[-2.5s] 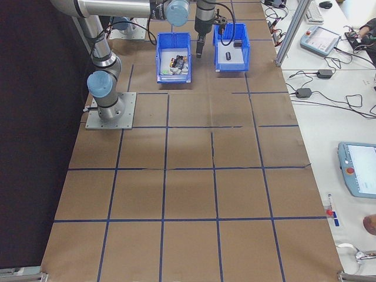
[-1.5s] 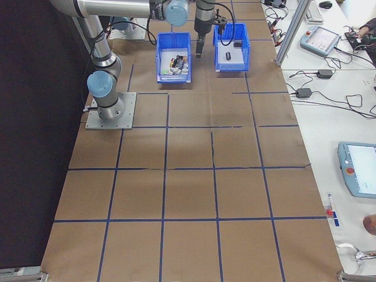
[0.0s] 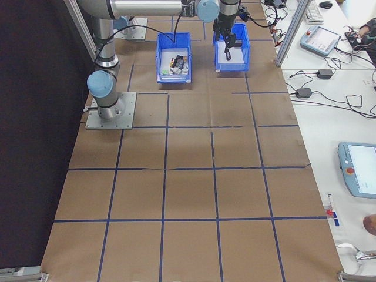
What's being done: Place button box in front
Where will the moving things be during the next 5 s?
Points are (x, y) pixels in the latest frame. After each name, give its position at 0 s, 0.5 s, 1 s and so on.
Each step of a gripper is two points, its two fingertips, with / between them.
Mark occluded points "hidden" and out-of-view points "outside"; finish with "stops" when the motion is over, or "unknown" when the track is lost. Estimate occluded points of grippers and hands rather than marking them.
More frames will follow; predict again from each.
blue bin of colored buttons: (174, 58) (174, 58) (174, 58) (174, 58) (174, 58) (174, 58) (174, 58) (174, 58) (174, 57) (179, 48) (187, 32)
blue bin with two dark parts: (231, 48) (231, 48) (231, 48) (231, 48) (231, 48) (231, 48) (234, 48) (239, 47) (246, 63) (244, 78) (233, 89)
robot's left gripper: outside/(181, 2) (157, 9)/(170, 15) (150, 27)/(164, 30) (149, 34)/(164, 36) (151, 44)/(165, 45) (150, 48)/(164, 48) (151, 50)/(164, 51) (156, 54)/(161, 54) (160, 54)/(160, 54) (166, 42)/(166, 42) (176, 24)/(176, 24)
robot's right gripper: (217, 41)/(226, 52) (224, 37)/(238, 44) (224, 31)/(239, 34) (214, 29)/(228, 30) (211, 36)/(225, 37) (213, 42)/(218, 42) (216, 41)/(217, 41) (222, 39)/(222, 39) (231, 53)/(231, 53) (229, 73)/(229, 73) (215, 81)/(215, 81)

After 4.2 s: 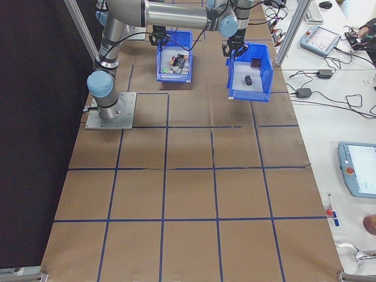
blue bin of colored buttons: (175, 57) (182, 41) (190, 26) (209, 33) (228, 40) (241, 47) (241, 53) (238, 56) (235, 59) stops
blue bin with two dark parts: (250, 72) (239, 83) (228, 93) (223, 94) (218, 95) (215, 95) (215, 95) (215, 95) (215, 95) (208, 90) (200, 85)
robot's left gripper: (161, 51)/(161, 51) (170, 32)/(170, 32) (184, 19)/(184, 19) (209, 19)/(209, 19) (223, 32)/(223, 32) (224, 43)/(225, 43) (223, 49)/(227, 49) (220, 50)/(228, 50) (219, 46)/(230, 46) (215, 35)/(230, 35) (210, 12)/(222, 18)
robot's right gripper: (232, 62)/(232, 62) (224, 78)/(224, 78) (207, 84)/(207, 84) (193, 89)/(193, 89) (192, 89)/(193, 89) (193, 88)/(193, 88) (193, 87)/(193, 87) (193, 87)/(193, 87) (193, 87)/(193, 87) (188, 86)/(189, 86) (179, 79)/(179, 79)

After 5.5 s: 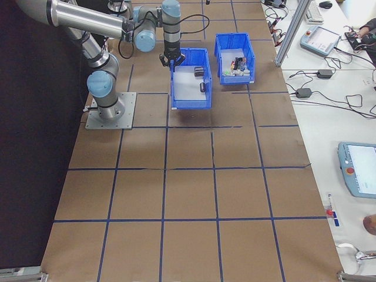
blue bin with two dark parts: (191, 79) (185, 72) (183, 69) (181, 66) stops
robot's left gripper: outside/(208, 4) outside/(198, 0) outside stops
robot's right gripper: (173, 72)/(173, 72) (168, 66)/(168, 66) (166, 61)/(166, 61) (165, 59)/(166, 59) (157, 58)/(171, 57) (160, 54)/(174, 54) (163, 48)/(177, 48) (175, 50)/(189, 53) (193, 47)/(201, 56) (208, 43)/(209, 55) (207, 46)/(205, 58)

